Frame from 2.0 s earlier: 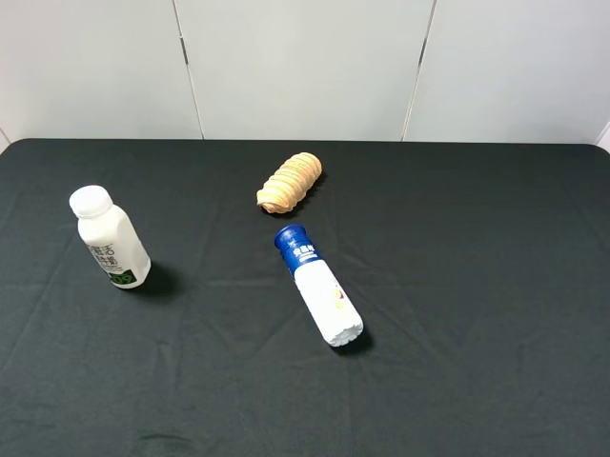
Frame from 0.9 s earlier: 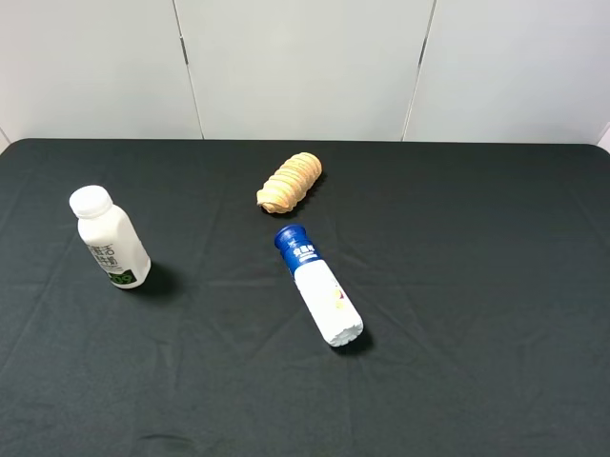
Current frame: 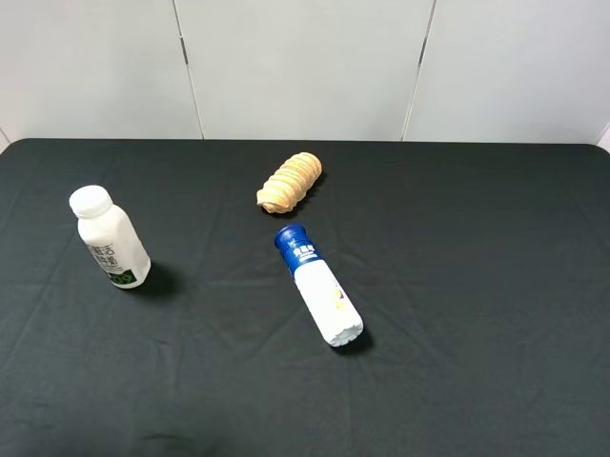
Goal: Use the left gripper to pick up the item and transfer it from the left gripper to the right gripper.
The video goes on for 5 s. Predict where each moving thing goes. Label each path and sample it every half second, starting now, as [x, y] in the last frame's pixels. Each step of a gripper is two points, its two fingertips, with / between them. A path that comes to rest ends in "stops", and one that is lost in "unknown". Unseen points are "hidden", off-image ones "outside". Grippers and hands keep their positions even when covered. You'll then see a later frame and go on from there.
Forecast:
white bottle with green label: [112, 239] [112, 239] [112, 239] [112, 239] [113, 238] [118, 236] [114, 207] [137, 162] [213, 144] [288, 146] [339, 183]
left gripper: outside [1, 172]/[30, 171] [32, 195]/[72, 196] [62, 218]/[115, 221] [86, 234]/[145, 239] [93, 228]/[139, 233] [88, 194]/[132, 200] [104, 147]/[152, 148] [173, 135]/[220, 120] [246, 140]/[291, 113] [299, 173]/[344, 151]

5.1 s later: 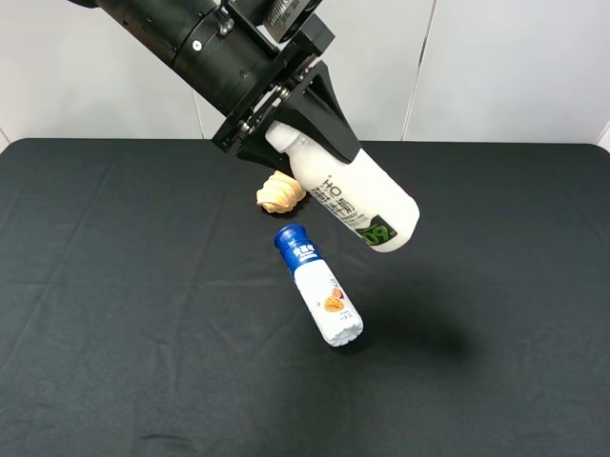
white bottle with green label: [347, 189] [354, 185] [355, 185] [355, 185] [355, 185] [356, 184] [356, 179] stops
left gripper: [307, 178]/[353, 157] [312, 175]/[360, 152] [313, 175]/[360, 151] [313, 175]/[361, 151] [313, 175]/[361, 151] [313, 175]/[362, 150] [307, 178]/[387, 124] [261, 141]/[333, 86] [214, 98]/[277, 42] outside outside
right gripper: outside [504, 226]/[576, 160] [390, 224]/[443, 140] [332, 228]/[376, 152] [337, 218]/[366, 161] [338, 217]/[364, 166] [339, 223]/[365, 169] stops

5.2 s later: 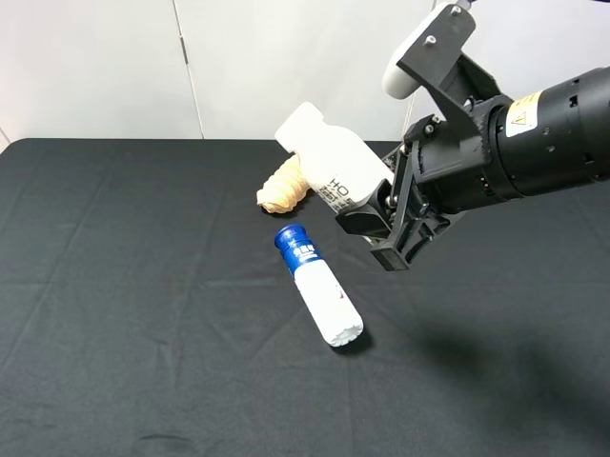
white bottle with green label: [356, 178] [356, 178] [357, 177] [357, 182] [418, 182] [481, 182] [486, 198] [468, 220] [450, 242] [448, 247] [447, 249]
right gripper: [339, 223]/[366, 169] [338, 223]/[366, 169] [338, 223]/[367, 169] [338, 227]/[368, 175] [395, 219]/[425, 169] [454, 210]/[485, 163] [461, 222]/[491, 180] [447, 242]/[477, 207] [433, 262]/[462, 233] [423, 263]/[467, 229] [424, 237]/[479, 203]

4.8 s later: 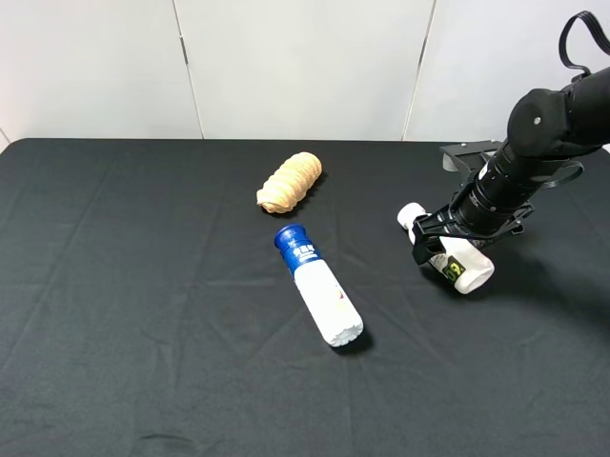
right gripper: [418, 261]/[472, 225] [434, 212]/[491, 179] [538, 173]/[587, 134] outside outside outside outside outside outside outside outside

